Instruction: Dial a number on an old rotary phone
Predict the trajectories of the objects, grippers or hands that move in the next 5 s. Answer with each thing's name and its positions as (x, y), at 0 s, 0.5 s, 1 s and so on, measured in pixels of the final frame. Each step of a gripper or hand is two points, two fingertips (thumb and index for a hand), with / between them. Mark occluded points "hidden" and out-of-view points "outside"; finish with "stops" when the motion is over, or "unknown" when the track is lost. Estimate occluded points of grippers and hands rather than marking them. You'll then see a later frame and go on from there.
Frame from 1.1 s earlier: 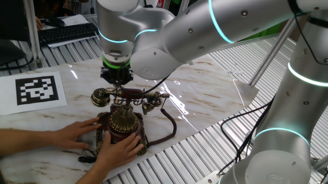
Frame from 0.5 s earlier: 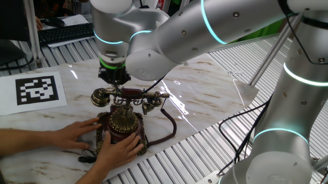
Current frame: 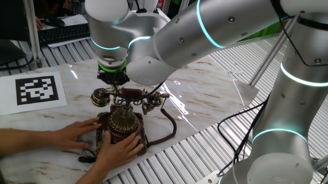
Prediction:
small wooden stick: (115, 91) (114, 91) (113, 91) (114, 92) (114, 93) (115, 94) (116, 94) (116, 92) (117, 80) (118, 75) (129, 75)
hand on the left: (88, 146)/(101, 125) (88, 146)/(101, 125) (88, 146)/(101, 125) (88, 146)/(101, 125) (88, 146)/(101, 125) (88, 146)/(101, 125) (88, 146)/(100, 125) (86, 140)/(95, 126) (38, 126)/(39, 121) (28, 132)/(28, 128) (29, 133)/(28, 129)
hand on the right: (108, 131)/(135, 133) (108, 131)/(135, 133) (108, 131)/(135, 133) (108, 131)/(135, 133) (108, 131)/(135, 133) (108, 131)/(135, 133) (108, 131)/(135, 133) (108, 131)/(135, 133) (108, 131)/(135, 133) (104, 137)/(130, 137) (91, 157)/(109, 152)
gripper: (114, 86)/(115, 86) (114, 85)/(115, 86) (113, 86)/(115, 86) (113, 85)/(115, 86) (113, 85)/(115, 86) (114, 86)/(115, 86) (113, 85)/(114, 85) (114, 81)/(116, 81) (116, 78)/(117, 79) (120, 76)/(121, 76) (127, 76)/(129, 76)

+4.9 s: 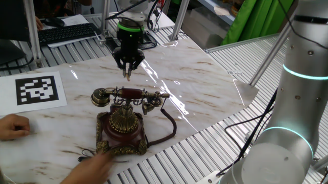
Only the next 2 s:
small wooden stick: (128, 75) (133, 75) (135, 77) stops
gripper: (126, 76)/(127, 76) (131, 77)/(132, 77) (133, 79)/(135, 79) stops

